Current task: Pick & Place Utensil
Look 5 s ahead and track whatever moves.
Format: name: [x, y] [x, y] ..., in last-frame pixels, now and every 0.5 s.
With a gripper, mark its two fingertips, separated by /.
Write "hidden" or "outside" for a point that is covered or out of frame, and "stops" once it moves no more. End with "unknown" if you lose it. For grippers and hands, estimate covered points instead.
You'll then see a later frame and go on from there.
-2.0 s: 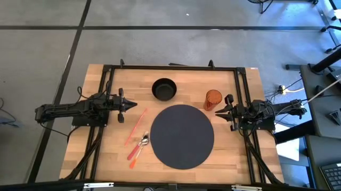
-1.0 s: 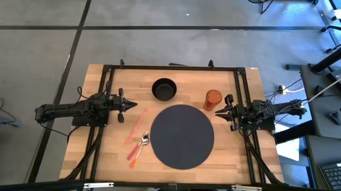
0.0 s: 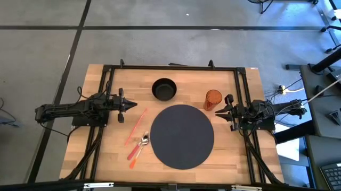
robot's left gripper: [137, 104]/[137, 105] [137, 104]/[137, 105] [137, 104]/[137, 105] [137, 102]/[137, 102] [139, 94]/[139, 94] [163, 97]/[163, 98] [170, 97]/[172, 104] [168, 100]/[169, 108] [167, 98]/[168, 105] [167, 97]/[168, 103] [169, 102]/[169, 102]

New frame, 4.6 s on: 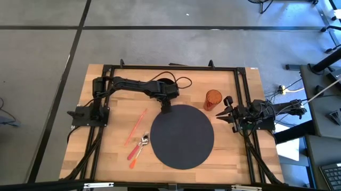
black bowl: [165, 89] [168, 89] [180, 119] [183, 134] [184, 137] stops
robot's left gripper: [167, 98]/[168, 102] [170, 105]/[170, 105] [177, 138]/[177, 138] [178, 149]/[178, 149] [178, 149]/[177, 150] [179, 148]/[177, 152] [169, 129]/[168, 131] [151, 99]/[151, 99] [136, 96]/[136, 96] [135, 95]/[135, 95] [136, 91]/[136, 91]

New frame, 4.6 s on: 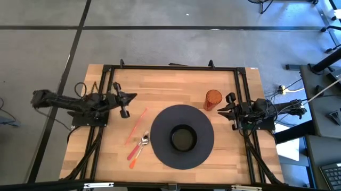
robot's left gripper: [137, 94]/[137, 94] [135, 91]/[135, 91] [134, 89]/[134, 89] [133, 87]/[133, 87] [133, 87]/[133, 87] [133, 87]/[133, 87] stops
robot's right gripper: [218, 113]/[218, 111] [219, 113]/[218, 111] [219, 113]/[218, 111] [218, 113]/[218, 111] [218, 113]/[218, 112] [218, 107]/[218, 107] [213, 104]/[213, 101] [210, 112]/[211, 102] [211, 109]/[214, 99] [211, 106]/[215, 97] [210, 107]/[212, 101]

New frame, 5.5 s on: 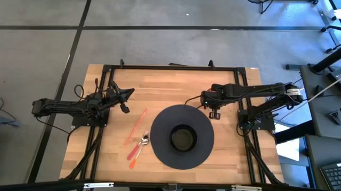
orange translucent cup: [212, 99] [206, 113] [205, 115] [205, 116] stops
robot's left gripper: [135, 89]/[135, 89] [135, 90]/[135, 90] [135, 90]/[135, 90] [135, 90]/[135, 90] [135, 90]/[135, 90] [135, 90]/[135, 90] [135, 90]/[135, 90] [135, 89]/[135, 89] [135, 89]/[135, 89] [135, 91]/[135, 91] [138, 98]/[138, 98]
robot's right gripper: [211, 104]/[211, 103] [207, 119]/[207, 118] [207, 126]/[207, 125] [206, 127]/[206, 125] [205, 127]/[204, 124] [197, 132]/[196, 127] [216, 127]/[214, 124] [217, 118]/[217, 118] [219, 115]/[219, 115] stops

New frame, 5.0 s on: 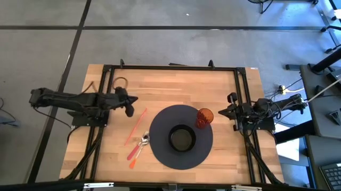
pink straw: [136, 127] [136, 127] [136, 127] [136, 127] [135, 127] [133, 124] [141, 118] [153, 113] [171, 112] [188, 111] [199, 110]
robot's left gripper: [138, 98]/[138, 98] [145, 110]/[145, 110] [141, 111]/[144, 116] [141, 112]/[146, 117] [141, 113]/[144, 117] [143, 116]/[143, 116] [149, 110]/[149, 110] [156, 106]/[156, 106] [159, 105]/[159, 105] [191, 106]/[191, 106] [209, 106]/[209, 106]

